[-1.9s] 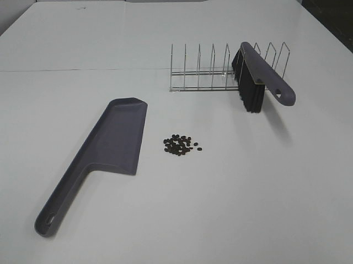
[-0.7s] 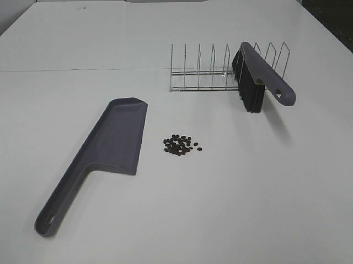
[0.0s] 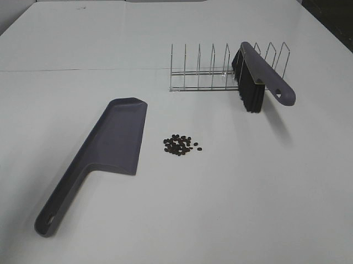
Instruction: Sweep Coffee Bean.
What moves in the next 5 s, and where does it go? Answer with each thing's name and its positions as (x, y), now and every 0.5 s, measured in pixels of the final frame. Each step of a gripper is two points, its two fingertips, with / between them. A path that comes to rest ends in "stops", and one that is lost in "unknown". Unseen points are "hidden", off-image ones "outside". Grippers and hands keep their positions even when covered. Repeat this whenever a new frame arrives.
left gripper: outside (18, 171)/(75, 183) (36, 177)/(90, 187) (43, 179)/(85, 187) (50, 180)/(79, 188) (56, 182)/(75, 188) (57, 183)/(76, 188) (58, 183)/(77, 189) (56, 187)/(75, 192) stops
right gripper: outside outside outside outside outside outside outside (294, 59)/(352, 53) (252, 74)/(298, 75) (238, 81)/(281, 80) (248, 82)/(270, 81)

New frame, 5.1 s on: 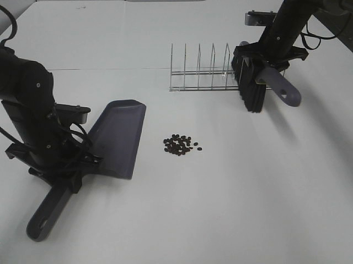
gray dustpan: (99, 156) (99, 156) (96, 155) (90, 153) (101, 159) (103, 155) (104, 152) (106, 148) stops
gray brush with black bristles: (260, 79) (264, 75) (278, 67) (301, 87) (304, 89) (265, 115) (226, 142) (183, 160) (136, 143) (140, 128) (170, 116)
dark coffee beans: (180, 145) (180, 145) (180, 145) (180, 145) (180, 145) (179, 145) (178, 145) (177, 145) hidden hidden (107, 146)
left gripper: (56, 187)/(75, 193) (56, 187)/(75, 193) (52, 186)/(72, 192) (45, 184)/(65, 189) (57, 187)/(75, 195) (60, 183)/(77, 190) (63, 178)/(80, 185) (66, 174)/(82, 182) stops
right gripper: (252, 82)/(268, 81) (254, 79)/(271, 77) (265, 71)/(285, 70) (286, 95)/(308, 92) (288, 98)/(310, 95) (250, 117)/(271, 116) (212, 136)/(233, 137) (171, 147)/(191, 151) (129, 128)/(146, 139) (131, 116)/(149, 125) (158, 112)/(181, 117)

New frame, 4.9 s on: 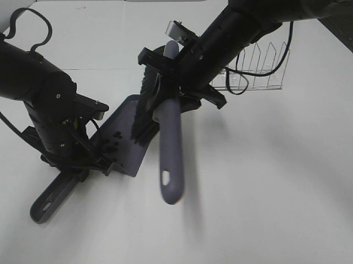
gray dustpan: (106, 148) (106, 148) (106, 148) (106, 150) (106, 150) (104, 152) (103, 153) stops
gray brush with black bristles: (162, 117) (222, 114) (283, 111) (290, 127) (275, 113) (266, 104) (260, 96) (257, 90) (256, 88) (254, 85) (252, 82)
dark coffee beans: (107, 146) (106, 146) (106, 146) (105, 147) (105, 148) (104, 149) (103, 151) stops
left gripper: (66, 174)/(82, 182) (66, 174)/(82, 182) (66, 174)/(82, 182) (66, 177)/(83, 184) (65, 178)/(82, 185) (64, 179)/(81, 186) (62, 181)/(79, 188) stops
right gripper: (151, 112)/(173, 117) (210, 114)/(231, 115) (269, 116)/(290, 113) (278, 132)/(298, 129) (264, 118)/(283, 115) (255, 107)/(274, 105) (249, 98)/(268, 97) (247, 91)/(265, 91) (245, 90)/(264, 90) (242, 87)/(263, 87) (235, 82)/(266, 84)

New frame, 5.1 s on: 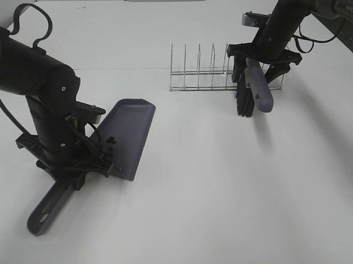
gray dustpan: (102, 155) (105, 150) (110, 145) (113, 142) stops
dark coffee beans: (101, 152) (104, 149) hidden hidden (111, 143) stops
left gripper: (60, 183)/(78, 190) (65, 180)/(83, 186) (70, 175)/(94, 181) (73, 170)/(105, 176) (69, 162)/(105, 169) outside outside outside outside outside outside
right gripper: (234, 82)/(267, 84) (241, 49)/(274, 53) (264, 32)/(299, 36) (302, 32)/(335, 36) outside outside outside outside outside outside outside

